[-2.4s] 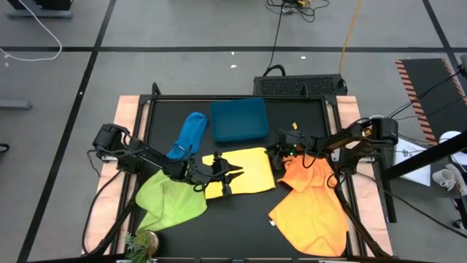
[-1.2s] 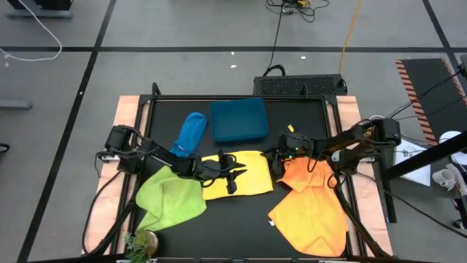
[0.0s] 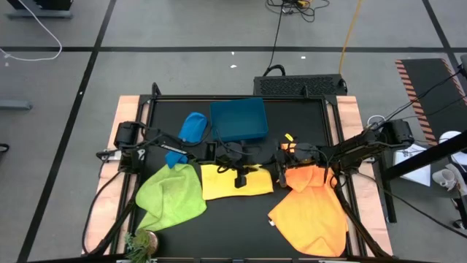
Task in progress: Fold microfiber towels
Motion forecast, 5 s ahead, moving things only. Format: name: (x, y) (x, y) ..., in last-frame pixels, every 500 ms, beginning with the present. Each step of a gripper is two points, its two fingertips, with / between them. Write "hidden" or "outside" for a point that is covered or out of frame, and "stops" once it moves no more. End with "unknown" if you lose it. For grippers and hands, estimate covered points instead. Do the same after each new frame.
yellow microfiber towel: (236, 175) (236, 175) (236, 175) (236, 175) (238, 175) (240, 178) (250, 186) (244, 187) (241, 188) stops
left gripper: (257, 164)/(259, 169) (257, 164)/(258, 169) (257, 161)/(258, 167) (257, 161)/(258, 163) (257, 159)/(258, 161) (255, 165)/(256, 167) (248, 175)/(249, 177) stops
right gripper: (260, 163)/(262, 168) (260, 164)/(263, 170) (264, 167)/(267, 176) (268, 173)/(269, 183) (271, 182)/(270, 186) (272, 182)/(272, 184) (279, 186)/(280, 188) (280, 181)/(281, 184) (279, 174)/(282, 180) (277, 169)/(282, 179) (276, 169)/(280, 180)

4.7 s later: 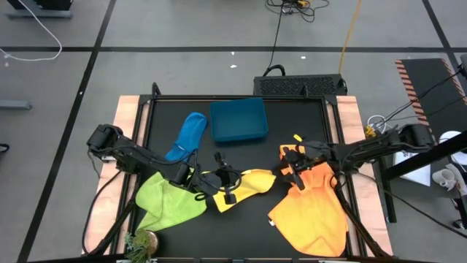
yellow microfiber towel: (240, 188) (240, 188) (242, 189) (251, 198) (252, 205) (241, 210) (238, 191) (241, 183) (240, 188) (238, 192) (236, 194)
left gripper: (245, 173)/(246, 175) (245, 173)/(246, 174) (245, 173)/(245, 175) (242, 185)/(242, 186) (239, 191)/(239, 192) (234, 189)/(234, 190) (232, 168)/(232, 169) (231, 160)/(231, 162) (229, 173)/(229, 175) (225, 188)/(225, 191) (225, 198)/(224, 203)
right gripper: (277, 168)/(281, 178) (275, 173)/(278, 182) (274, 185)/(276, 188) (281, 195)/(282, 197) (281, 198)/(282, 200) (271, 191)/(272, 194) (264, 167)/(264, 169) (264, 162)/(265, 164) (263, 180)/(263, 182) (262, 194)/(262, 197) (259, 196)/(260, 202)

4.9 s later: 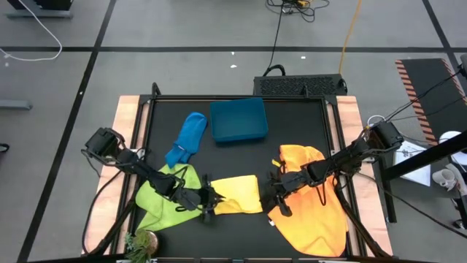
yellow microfiber towel: (236, 194) (236, 195) (236, 195) (236, 195) (236, 195) (236, 195) (236, 195) (237, 195) (239, 187) (244, 166) (246, 140)
left gripper: (225, 197)/(224, 202) (225, 202)/(224, 209) (227, 191)/(228, 197) (223, 188)/(225, 193) (220, 184)/(221, 189) (216, 182)/(218, 186) (216, 184)/(217, 188) (218, 185)/(218, 188) (223, 178)/(223, 180) (231, 160)/(231, 162) (231, 137)/(231, 139)
right gripper: (260, 197)/(260, 202) (258, 193)/(260, 201) (253, 177)/(255, 185) (254, 176)/(254, 184) (254, 176)/(254, 183) (254, 175)/(254, 182) (254, 177)/(253, 183) (253, 181)/(252, 184) (254, 174)/(253, 176) (257, 156)/(257, 158) (262, 130)/(262, 131)

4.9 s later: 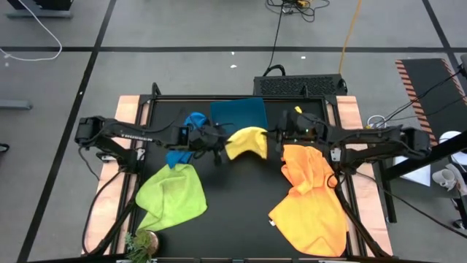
yellow microfiber towel: (247, 142) (245, 131) (242, 128) (239, 125) (237, 122) stops
left gripper: (232, 141)/(232, 142) (227, 122)/(227, 123) (225, 119)/(225, 121) (223, 115)/(223, 118) (222, 112)/(220, 116) (221, 111)/(218, 116) (219, 116)/(217, 121) (220, 123)/(218, 128) (222, 130)/(219, 134) (223, 135)/(220, 140) (223, 136)/(220, 140)
right gripper: (262, 132)/(262, 134) (263, 120)/(263, 121) (261, 117)/(261, 119) (258, 115)/(258, 117) (256, 111)/(255, 115) (264, 110)/(264, 117) (268, 120)/(269, 129) (269, 126)/(270, 135) (269, 132)/(270, 140) (270, 138)/(270, 146) (270, 142)/(270, 150)

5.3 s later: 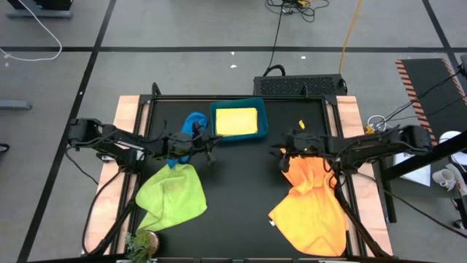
deep orange microfiber towel: (303, 168) (303, 168) (303, 168) (303, 168) (300, 168) (291, 171) (285, 169) (284, 168) (284, 168) (280, 168) (262, 162)
left gripper: (223, 136)/(220, 140) (223, 137)/(220, 141) (223, 138)/(220, 142) (223, 142)/(221, 145) (225, 146)/(223, 149) (230, 153)/(229, 157) (245, 161)/(245, 171) (257, 169)/(256, 186) (257, 173)/(256, 186) (252, 166)/(251, 170) (229, 148)/(229, 150)
right gripper: (270, 145)/(269, 153) (277, 162)/(278, 171) (279, 179)/(281, 186) (279, 183)/(280, 187) (278, 177)/(278, 179) (277, 155)/(277, 157) (278, 149)/(278, 150) (279, 147)/(279, 148) (278, 147)/(278, 149) (276, 150)/(276, 151) (274, 152)/(274, 154)

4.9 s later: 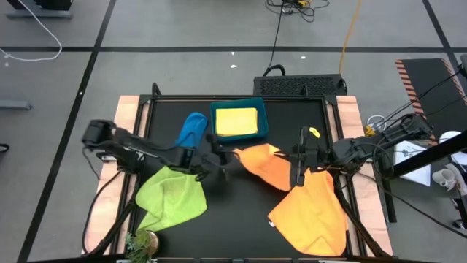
deep orange microfiber towel: (268, 165) (253, 161) (246, 165) (245, 168) (240, 183) (240, 179) stops
left gripper: (236, 151)/(236, 153) (216, 145)/(216, 147) (205, 145)/(206, 148) (200, 153)/(201, 155) (188, 167)/(189, 169) (198, 157)/(198, 159) (205, 146)/(205, 150) (207, 131)/(204, 144) stops
right gripper: (274, 152)/(274, 154) (274, 154)/(274, 157) (274, 159)/(274, 161) (274, 160)/(274, 162) (278, 164)/(278, 167) (280, 158)/(280, 160) (282, 154)/(282, 157) (276, 164)/(277, 171) (262, 188)/(265, 195) (252, 204)/(259, 212) (260, 203)/(265, 212)

